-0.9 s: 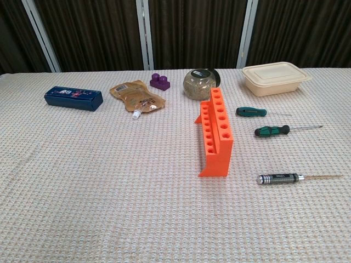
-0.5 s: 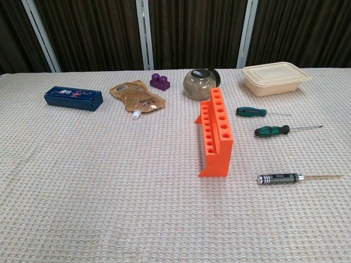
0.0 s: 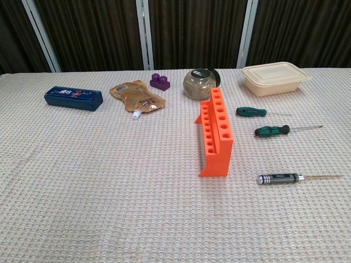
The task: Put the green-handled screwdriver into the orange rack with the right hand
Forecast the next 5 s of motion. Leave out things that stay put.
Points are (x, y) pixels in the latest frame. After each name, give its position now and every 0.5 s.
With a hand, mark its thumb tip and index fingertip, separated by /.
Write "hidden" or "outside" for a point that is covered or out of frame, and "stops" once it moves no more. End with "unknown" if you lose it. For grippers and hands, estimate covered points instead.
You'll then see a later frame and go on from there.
green and black screwdriver: (281, 130) (281, 130) (281, 130) (281, 130) (281, 130) (281, 130) (281, 130) (281, 131) (279, 129) (277, 115) (282, 87)
small teal screwdriver: (257, 112) (257, 112) (257, 112) (257, 112) (257, 112) (257, 112) (257, 112) (257, 112) (257, 114) (261, 120) (261, 120)
robot hand: outside outside (344, 113)/(321, 91) (321, 116)/(299, 97) (292, 122)/(273, 107) (283, 128)/(268, 117) (281, 134)/(269, 123) (279, 138)/(268, 128) (277, 136)/(267, 127) (276, 121)/(266, 109) (283, 88)/(276, 68)

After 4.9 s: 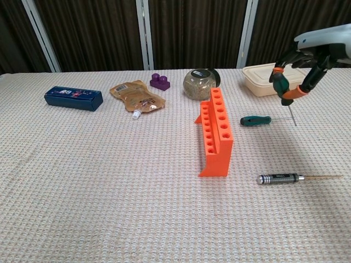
green and black screwdriver: (284, 93) (274, 62) (254, 54) (242, 53) (240, 64) (238, 79) (230, 92) (227, 99) (224, 103) (220, 107) (213, 114)
robot hand: (285, 96)/(278, 73) (278, 58)/(269, 44) (258, 48)/(251, 36) (246, 47)/(239, 36) (244, 61)/(236, 48) (241, 81)/(233, 65) (232, 97)/(224, 79) (228, 104)/(220, 91) (227, 109)/(216, 97) (232, 108)/(215, 89) (241, 96)/(221, 68)

